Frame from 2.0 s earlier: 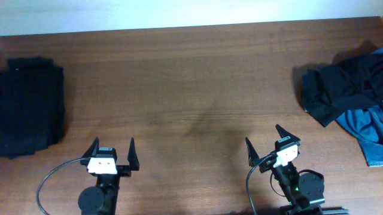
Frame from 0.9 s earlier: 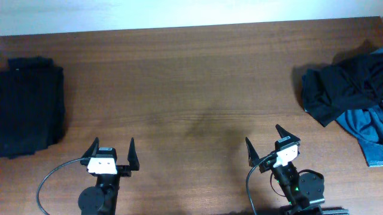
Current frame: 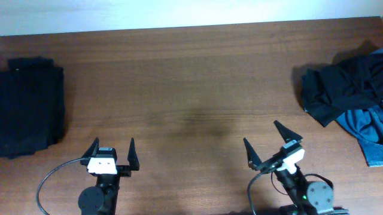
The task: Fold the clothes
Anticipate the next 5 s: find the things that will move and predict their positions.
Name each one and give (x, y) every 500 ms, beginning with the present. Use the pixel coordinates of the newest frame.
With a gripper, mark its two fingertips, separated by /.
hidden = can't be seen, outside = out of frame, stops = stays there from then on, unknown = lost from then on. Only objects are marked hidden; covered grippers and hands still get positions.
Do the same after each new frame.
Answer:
black garment: (346, 87) (346, 87) (346, 87) (346, 87) (346, 87) (346, 87) (346, 87) (346, 87) (346, 87) (329, 68) (256, 89)
robot's right gripper: (246, 138)/(275, 122) (277, 100)/(318, 88) (327, 27)/(369, 31) (374, 52)/outside (363, 80)/(365, 82) (361, 77)/(371, 86) (364, 83)/(378, 95) (359, 97)/(367, 104) (357, 90)/(358, 90) (312, 40)/(312, 40) (207, 67)/(207, 67)

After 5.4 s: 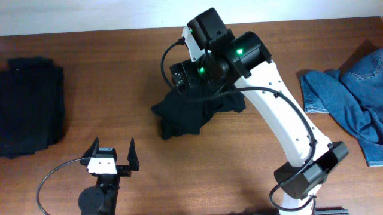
black garment: (197, 106) (202, 104) (204, 105) (207, 105) stops
robot's left gripper: (97, 139)/(130, 139) (97, 139)/(130, 139) (97, 139)/(130, 139) (97, 139)/(130, 139) (97, 139)/(130, 139) (96, 137)/(129, 137) (114, 135)/(145, 143) (115, 105)/(147, 112) (158, 86)/(173, 88) (197, 111)/(226, 119) (197, 120)/(217, 120)
robot's right gripper: (173, 80)/(202, 69) (182, 77)/(207, 66) (200, 101)/(223, 82) (204, 76)/(232, 61) (220, 79)/(250, 67) (255, 72)/(286, 70) (260, 82)/(291, 83) (260, 78)/(290, 77) (279, 73)/(307, 77) (278, 70)/(307, 73) (276, 73)/(304, 76)

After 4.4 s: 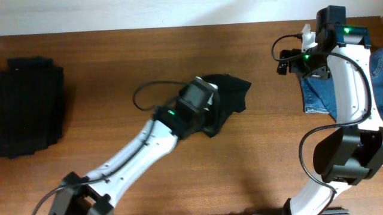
black garment: (210, 104) (210, 104) (207, 102) (201, 99) (194, 95) (183, 91) (175, 90) stops
robot's left gripper: (196, 109)/(221, 116) (194, 118)/(218, 120) (200, 126)/(218, 126) (209, 127)/(209, 127) (190, 81)/(190, 81) (141, 64)/(141, 64) (134, 63)/(134, 63) (134, 63)/(134, 63) (134, 62)/(134, 62) (133, 61)/(133, 61) (131, 60)/(131, 60)
robot's right gripper: (278, 70)/(307, 73) (276, 73)/(304, 76) (276, 72)/(304, 76) (276, 72)/(304, 76) (275, 74)/(299, 77) (262, 83)/(284, 86) (217, 96)/(234, 90) (182, 92)/(196, 86) (181, 95)/(193, 92) (176, 90)/(187, 87) (165, 99)/(177, 95)

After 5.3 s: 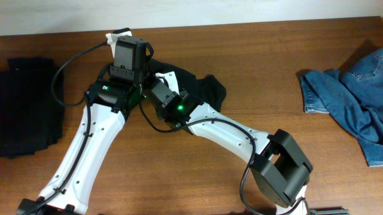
robot's right gripper: (162, 100)/(176, 96) (165, 99)/(181, 95) (176, 92)/(185, 90) (174, 92)/(187, 90) (170, 94)/(187, 91) (176, 92)/(181, 91) (183, 93)/(183, 93) (171, 91)/(184, 89) (169, 92)/(182, 91) (178, 92)/(179, 92) (178, 90)/(187, 89)

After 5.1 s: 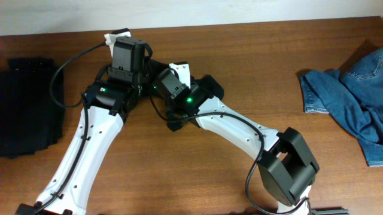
black garment: (170, 90) (170, 90) (169, 90) (167, 89) (166, 89) (167, 89) (167, 88) (172, 85) (180, 83) (185, 77) (186, 63)
robot's left gripper: (131, 61)/(131, 61) (132, 62)/(132, 62) (130, 61)/(130, 61) (129, 61)/(129, 61) (129, 62)/(129, 62) (132, 62)/(132, 62) (132, 62)/(132, 62) (131, 62)/(131, 62) (129, 61)/(129, 61) (128, 59)/(128, 59) (118, 41)/(118, 41)
robot's right gripper: (174, 91)/(187, 89) (167, 97)/(185, 94) (180, 92)/(180, 92) (187, 83)/(187, 83) (168, 88)/(189, 84) (175, 93)/(183, 91) (190, 94)/(190, 93) (197, 81)/(198, 81) (228, 75)/(228, 75) (232, 68)/(232, 68) (240, 44)/(240, 43)

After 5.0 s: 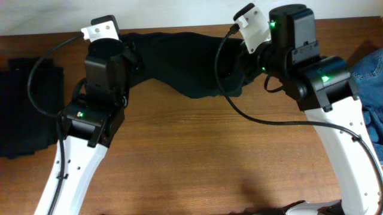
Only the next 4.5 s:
black garment: (186, 63) (185, 69) (192, 89) (191, 100) (191, 102) (191, 107) (190, 90) (189, 66) (189, 42) (190, 84)
robot's left gripper: (118, 41)/(118, 41) (108, 40)/(108, 40) (117, 65)/(117, 65) (110, 76)/(110, 76) (111, 79)/(111, 79) (111, 86)/(111, 86) (110, 82)/(110, 82) (123, 14)/(123, 14) (119, 29)/(119, 29) (123, 66)/(123, 66)
robot's right gripper: (240, 44)/(240, 43) (248, 47)/(248, 47) (258, 69)/(259, 69) (258, 80)/(258, 79) (258, 81)/(258, 81) (262, 85)/(262, 85) (260, 84)/(260, 84) (243, 25)/(244, 25) (242, 26)/(242, 26) (239, 80)/(239, 80)

